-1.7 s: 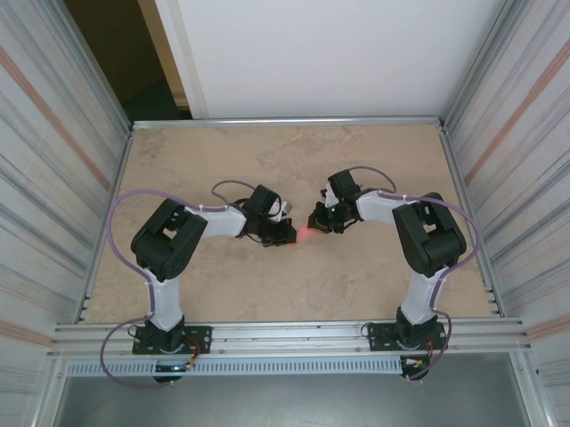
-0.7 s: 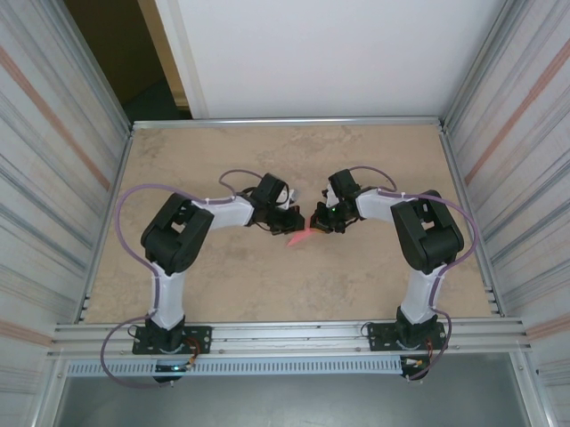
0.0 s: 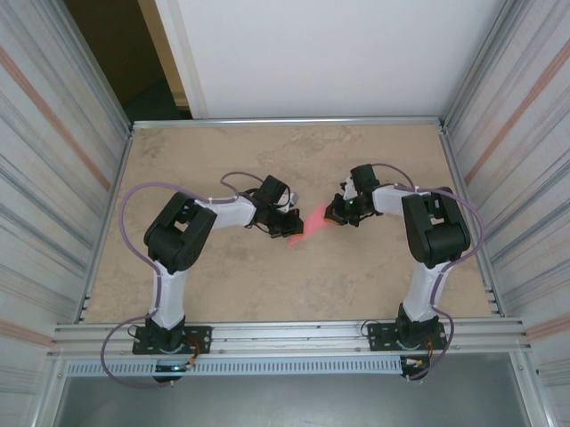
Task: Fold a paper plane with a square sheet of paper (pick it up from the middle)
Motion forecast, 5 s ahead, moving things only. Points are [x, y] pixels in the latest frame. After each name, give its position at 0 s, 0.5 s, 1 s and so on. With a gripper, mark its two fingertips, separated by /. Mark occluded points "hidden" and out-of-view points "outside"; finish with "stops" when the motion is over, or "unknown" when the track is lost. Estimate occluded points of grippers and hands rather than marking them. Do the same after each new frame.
robot's left gripper: [302, 234]/[302, 234] [302, 234]/[302, 234] [302, 234]/[302, 234] [302, 235]/[302, 235] [300, 236]/[300, 236] [290, 244]/[291, 244] [290, 244]/[290, 244] [293, 241]/[293, 241] [293, 240]/[293, 240] [292, 240]/[292, 240] [292, 218]/[299, 216]
robot's right gripper: [325, 217]/[326, 218] [343, 209]/[344, 210] [326, 204]/[328, 205] [308, 227]/[308, 228] [315, 224]/[316, 225] [316, 223]/[317, 223] [298, 225]/[298, 225] [298, 231]/[298, 231] [298, 231]/[299, 231] [317, 224]/[317, 224] [329, 204]/[341, 208]

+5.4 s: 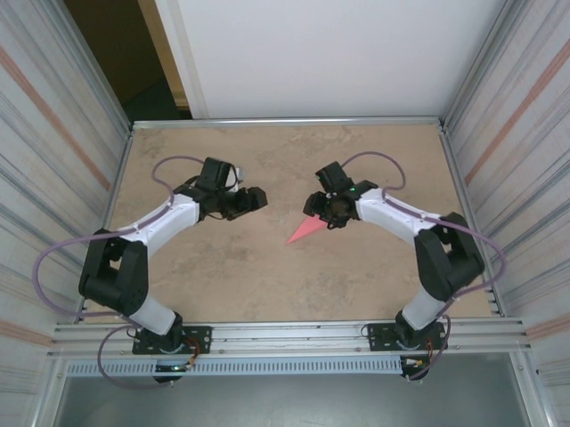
pink paper plane: [318, 221] [318, 221] [318, 221] [321, 222] [322, 222] [310, 220] [278, 216] [282, 228] [292, 231] stops
robot's left gripper: [250, 210]/[266, 203] [237, 217]/[257, 212] [235, 219]/[256, 214] [236, 219]/[256, 214] [233, 219]/[254, 213] [229, 218]/[250, 211] [220, 220]/[238, 207] [239, 227]/[254, 216] [255, 236]/[267, 229] [273, 229]/[283, 223] [281, 227]/[289, 225]
robot's right gripper: [310, 211]/[327, 218] [308, 210]/[328, 218] [311, 214]/[328, 220] [319, 219]/[327, 222] [323, 217]/[326, 219] [318, 214]/[319, 214] [284, 209]/[284, 210] [295, 222]/[296, 223] [303, 226]/[303, 227] stops

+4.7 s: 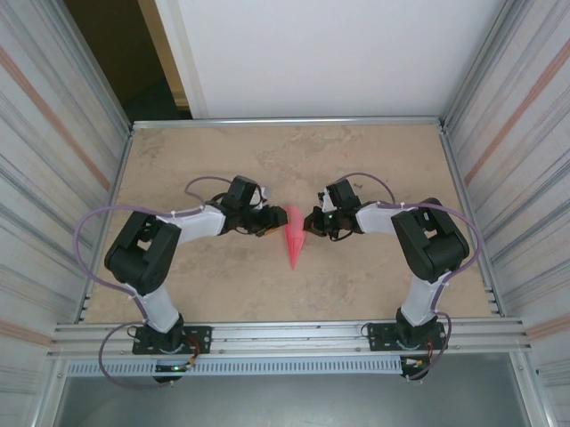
pink paper plane: [294, 231] [294, 231] [290, 223] [292, 213] [292, 210] [291, 213] [289, 215] stops
robot's left gripper: [278, 228]/[288, 223] [281, 229]/[286, 228] [278, 226]/[278, 226] [272, 213]/[272, 213] [277, 213]/[277, 213] stops
robot's right gripper: [303, 227]/[304, 228] [303, 227]/[304, 227] [304, 223]/[304, 223] [313, 212]/[313, 213] [313, 217]/[315, 218] [300, 217]/[309, 219] [290, 224]/[300, 226] [293, 224]/[304, 225] [291, 224]/[305, 226] [283, 228]/[296, 229] [280, 227]/[292, 227]

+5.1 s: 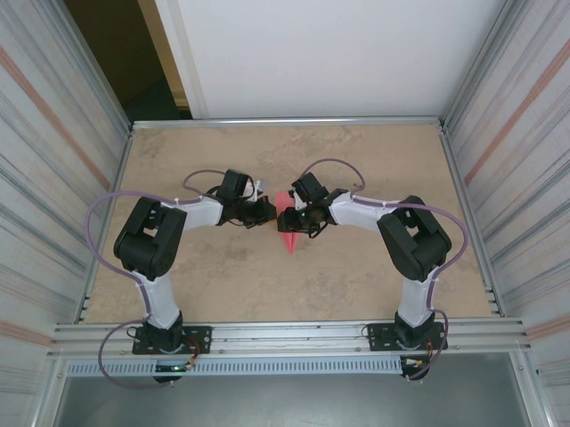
pink paper plane: [288, 216] [288, 216] [291, 213] [306, 195] [311, 193] [308, 192] [303, 188] [300, 184] [305, 183] stops
robot's left gripper: [278, 217]/[278, 217] [279, 217]/[279, 217] [274, 216]/[277, 215] [242, 205]/[257, 199] [233, 218]/[255, 210] [230, 218]/[255, 209] [228, 218]/[254, 210] [228, 219]/[254, 210] [224, 213]/[250, 204] [189, 194]/[219, 185] [145, 213]/[176, 201]
robot's right gripper: [280, 227]/[292, 228] [288, 228]/[293, 228] [291, 227]/[292, 227] [308, 202]/[310, 202] [312, 207]/[317, 207] [310, 208]/[317, 207] [302, 200]/[311, 199] [300, 196]/[310, 196] [301, 187]/[312, 187] [343, 164]/[369, 168] [403, 192]/[434, 204]

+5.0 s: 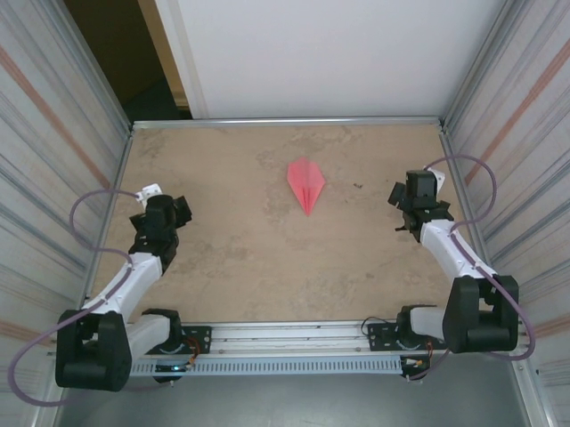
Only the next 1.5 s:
robot's left gripper: [145, 213]/[177, 201] [165, 207]/[196, 205] [173, 202]/[202, 202] [175, 198]/[205, 200]
robot's right gripper: [403, 192]/[434, 204] [398, 199]/[428, 208] [383, 198]/[413, 203] [383, 198]/[412, 203]

